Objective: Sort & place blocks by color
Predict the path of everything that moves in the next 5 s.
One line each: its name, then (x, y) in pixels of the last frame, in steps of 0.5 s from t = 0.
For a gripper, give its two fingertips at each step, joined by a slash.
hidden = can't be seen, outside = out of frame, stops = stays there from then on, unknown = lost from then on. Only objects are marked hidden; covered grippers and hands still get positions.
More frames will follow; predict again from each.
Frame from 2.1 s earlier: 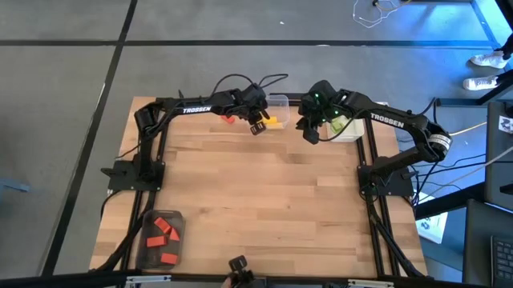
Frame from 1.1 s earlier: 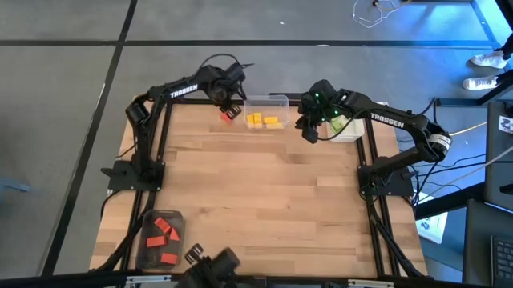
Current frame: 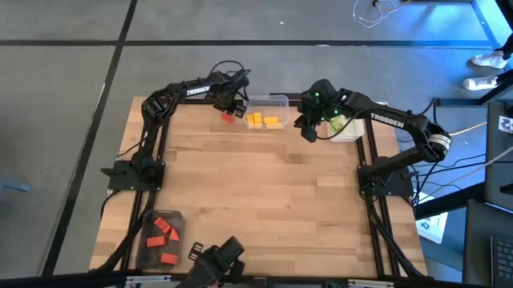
red rectangular block: (228, 118) (228, 118) (228, 125) (228, 152) (229, 157) stops
robot's left gripper: (226, 111)/(230, 113) (222, 117)/(226, 119) (221, 128)/(224, 130) (224, 146)/(227, 149) (227, 150)/(230, 154) (227, 144)/(228, 149) (230, 151)/(234, 153) (230, 148)/(235, 149) (227, 150)/(235, 148) (225, 158)/(234, 156) (227, 160)/(236, 158)

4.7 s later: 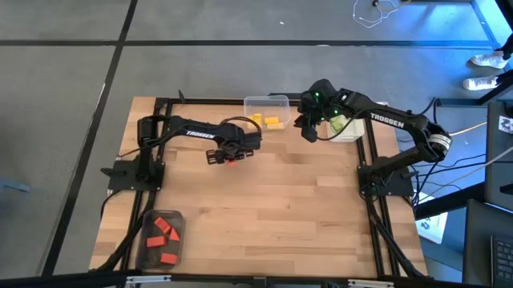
robot's left gripper: (225, 160)/(235, 158) (227, 160)/(236, 157) (227, 157)/(233, 157) (227, 157)/(233, 157) (228, 157)/(233, 159) (226, 163)/(230, 167) (193, 180)/(195, 186) (165, 214)/(167, 221) (164, 225)/(167, 233) (169, 222)/(171, 230) (167, 224)/(168, 232)
robot's right gripper: (294, 126)/(295, 122) (294, 126)/(295, 122) (294, 126)/(295, 122) (294, 125)/(295, 122) (294, 125)/(295, 122) (293, 125)/(294, 121) (290, 142)/(288, 138) (289, 151)/(287, 148) stops

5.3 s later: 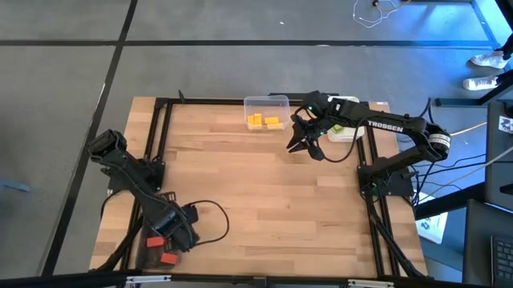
robot's left gripper: (171, 221)/(172, 229) (171, 220)/(172, 229) (180, 214)/(180, 215) (198, 183)/(198, 183) (185, 157)/(185, 157) (176, 154)/(176, 154) (165, 162)/(165, 162) (172, 166)/(172, 166) (173, 163)/(173, 163) (177, 158)/(177, 158) (182, 161)/(182, 161)
robot's right gripper: (289, 152)/(287, 148) (289, 152)/(287, 148) (285, 149)/(283, 145) (283, 147)/(282, 147) (302, 139)/(302, 139) (330, 146)/(330, 146) (343, 159)/(343, 159) (349, 162)/(349, 162) (345, 159)/(345, 159) (328, 146)/(328, 146) (323, 148)/(323, 148)

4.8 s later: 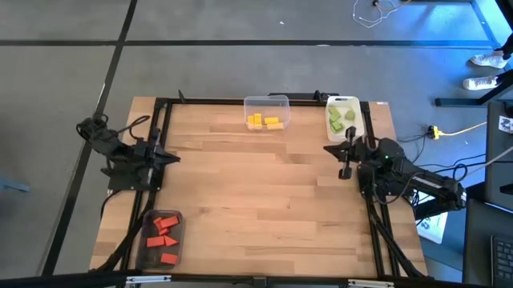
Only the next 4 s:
robot's left gripper: (180, 160)/(180, 160) (187, 165)/(187, 165) (197, 169)/(197, 169) (200, 168)/(200, 168) (199, 163)/(200, 164) stops

